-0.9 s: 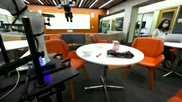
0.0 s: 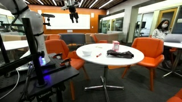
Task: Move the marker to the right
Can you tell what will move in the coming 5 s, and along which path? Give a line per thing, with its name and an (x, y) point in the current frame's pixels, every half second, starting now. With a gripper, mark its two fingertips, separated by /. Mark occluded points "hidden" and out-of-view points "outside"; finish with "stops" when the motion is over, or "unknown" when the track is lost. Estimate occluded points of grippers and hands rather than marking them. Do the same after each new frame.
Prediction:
gripper: (78, 23)/(74, 23) (91, 31)/(86, 31) (100, 39)/(94, 39) (105, 47)/(98, 46) (103, 52)/(97, 51) (102, 54)/(97, 53) (101, 55)/(98, 55) (101, 54)/(99, 54) (101, 53)/(99, 53) (100, 55)/(98, 55) (100, 56)/(98, 56)

